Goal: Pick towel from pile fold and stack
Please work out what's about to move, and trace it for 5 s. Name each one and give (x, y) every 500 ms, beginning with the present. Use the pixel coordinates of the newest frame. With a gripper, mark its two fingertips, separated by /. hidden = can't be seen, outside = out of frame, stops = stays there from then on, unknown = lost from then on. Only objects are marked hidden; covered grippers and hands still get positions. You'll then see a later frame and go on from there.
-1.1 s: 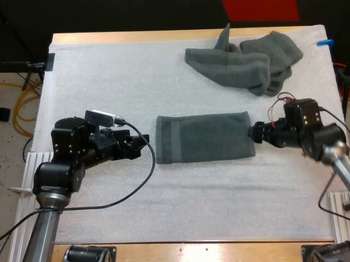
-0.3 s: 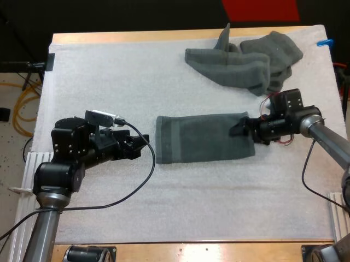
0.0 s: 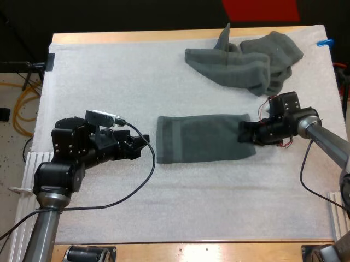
folded dark gray towel: (206, 138) (252, 138) (246, 139) (240, 140) (239, 140) (239, 140) (239, 140) (240, 140) (241, 141) (178, 127) (117, 128)
robot's left gripper: (132, 132)/(149, 133) (132, 136)/(149, 137) (134, 137)/(150, 138) (135, 138)/(151, 139) (141, 136)/(157, 139) (180, 127)/(200, 125) (205, 137)/(227, 131) (224, 146)/(246, 140) (235, 145)/(236, 144) (169, 123)/(170, 123) (98, 122)/(98, 122)
robot's right gripper: (243, 138)/(245, 138) (294, 130)/(294, 130) (259, 131)/(259, 131) (230, 136)/(237, 134) (220, 135)/(240, 128) (257, 131)/(284, 118) (284, 150)/(315, 137) (285, 150)/(316, 138) (285, 150)/(316, 138) (284, 149)/(316, 138) (279, 144)/(309, 132)

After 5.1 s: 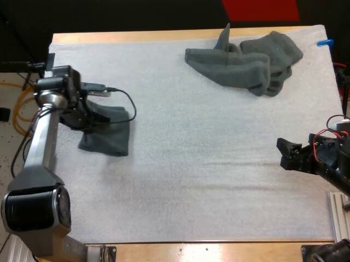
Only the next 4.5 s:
folded dark gray towel: (106, 129) (98, 135) stops
robot's left gripper: (91, 123)/(92, 123) (56, 125)/(83, 127) (71, 108)/(101, 108) (79, 126)/(111, 129) (63, 159)/(98, 162) (49, 207)/(88, 212) (59, 223)/(95, 226) (67, 188)/(101, 191) (72, 186)/(104, 187) (72, 186)/(104, 187)
robot's right gripper: (278, 144)/(309, 132) (276, 145)/(306, 132) (269, 150)/(296, 136) (282, 137)/(311, 126) (320, 156)/outside (335, 202)/outside (334, 200)/outside (326, 182)/outside (316, 186)/outside (316, 186)/outside

